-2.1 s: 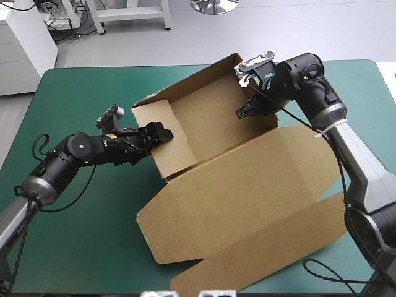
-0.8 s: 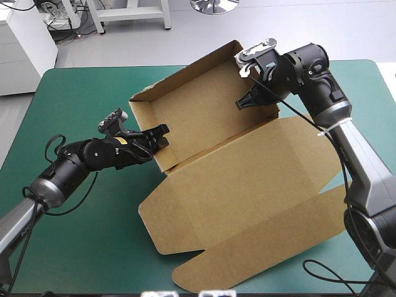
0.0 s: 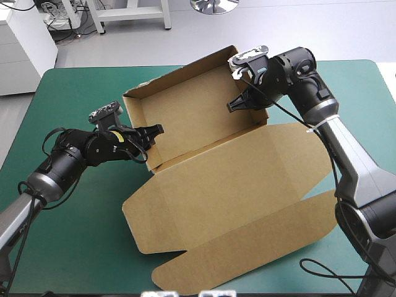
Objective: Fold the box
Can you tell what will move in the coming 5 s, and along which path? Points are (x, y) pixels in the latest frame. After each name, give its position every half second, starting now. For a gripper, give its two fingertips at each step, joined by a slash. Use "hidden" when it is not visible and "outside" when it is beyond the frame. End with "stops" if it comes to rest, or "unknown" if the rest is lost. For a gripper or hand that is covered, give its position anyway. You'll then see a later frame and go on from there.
brown cardboard box: (222, 171) (211, 168) (205, 190) (206, 202) (209, 202) (209, 200) stops
left gripper: (155, 142)/(152, 145) (149, 134)/(144, 136) (148, 149)/(143, 150) (153, 152)/(149, 153) (160, 150)/(156, 150) (163, 147)/(156, 146) (165, 140)/(153, 139) (168, 134)/(148, 132) (163, 138)/(135, 135) (119, 177)/(102, 175) (76, 217)/(69, 215)
right gripper: (247, 109)/(252, 107) (246, 110)/(251, 109) (246, 136)/(251, 136) (251, 151)/(255, 150) (255, 153)/(259, 152) (254, 151)/(261, 150) (251, 149)/(262, 147) (249, 143)/(267, 141) (248, 135)/(277, 131) (248, 140)/(277, 136) (248, 145)/(277, 142)

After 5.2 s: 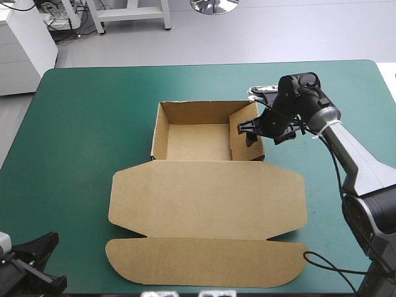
brown cardboard box: (207, 198) (207, 198) (211, 200) (245, 170) (317, 150) (346, 162) (343, 168) stops
left gripper: (58, 234)/(54, 233) (69, 246)/(65, 244) (72, 246)/(69, 245) (73, 246)/(69, 245) (73, 247)/(69, 245) (73, 251)/(69, 250) (73, 253)/(69, 252) (73, 252)/(69, 251) (75, 251)/(71, 249) (77, 249)/(73, 247) (78, 249)/(74, 247)
right gripper: (248, 147)/(277, 144) (244, 153)/(267, 152) (250, 152)/(261, 151) (285, 124)/(290, 123) (361, 105)/(363, 105) (395, 121)/(395, 122) (393, 127)/(395, 130) (387, 119)/(395, 125) (375, 117)/(383, 122) (347, 157)/(350, 157) (335, 185)/(338, 184)

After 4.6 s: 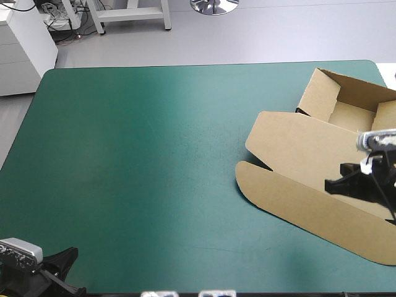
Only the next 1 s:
right gripper: (342, 165)/(344, 163) (334, 190)/(337, 189) (326, 216)/(330, 214)

